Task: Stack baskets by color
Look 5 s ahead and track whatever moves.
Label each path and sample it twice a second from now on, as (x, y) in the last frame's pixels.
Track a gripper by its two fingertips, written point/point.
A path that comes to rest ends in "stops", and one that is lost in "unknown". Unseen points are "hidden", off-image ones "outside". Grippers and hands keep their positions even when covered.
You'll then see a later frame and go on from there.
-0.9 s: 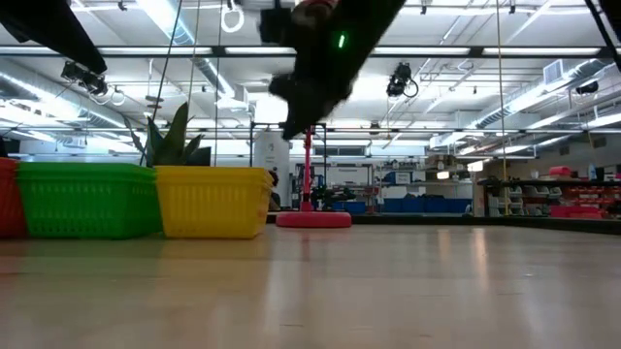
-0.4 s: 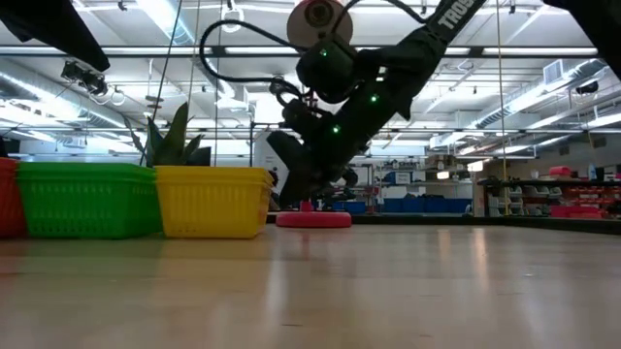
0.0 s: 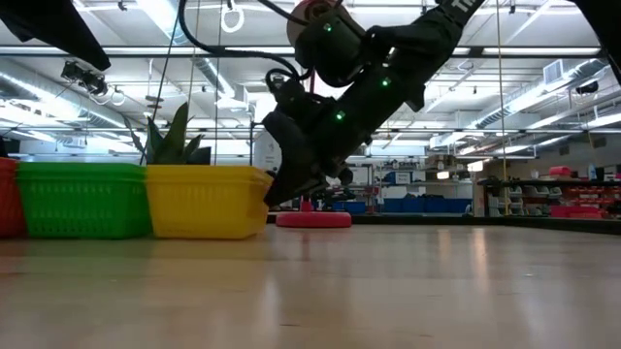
stack of green baskets: (89, 200) (89, 200) (89, 200) (87, 200) (81, 200) stops
robot's left gripper: (108, 64)/(108, 63) (108, 63)/(108, 63) (135, 82)/(136, 82) (110, 181)/(110, 181) (84, 178)/(85, 178) (168, 88)/(169, 88) (262, 102)/(262, 102) (185, 69)/(185, 69) (162, 86)/(162, 86) (148, 104)/(148, 104) (152, 81)/(152, 81)
robot's right gripper: (265, 204)/(265, 204) (272, 197)/(273, 197) (260, 202)/(260, 202) (261, 191)/(261, 191) (310, 123)/(311, 123) (468, 97)/(468, 97) (503, 45)/(503, 45) (510, 56)/(509, 56) (492, 76)/(492, 76) (503, 79)/(503, 79) (501, 81)/(501, 81)

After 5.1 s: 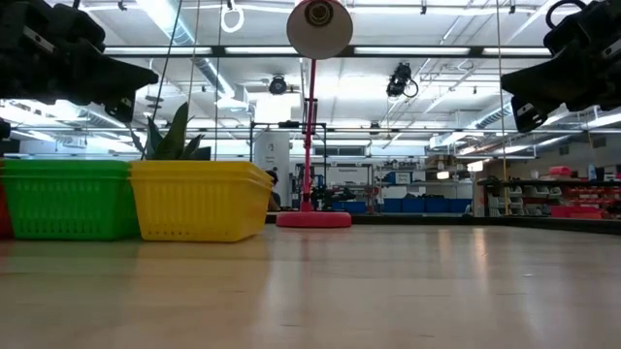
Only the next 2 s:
robot's left gripper: (153, 81)/(152, 81) (154, 66)/(153, 64) stops

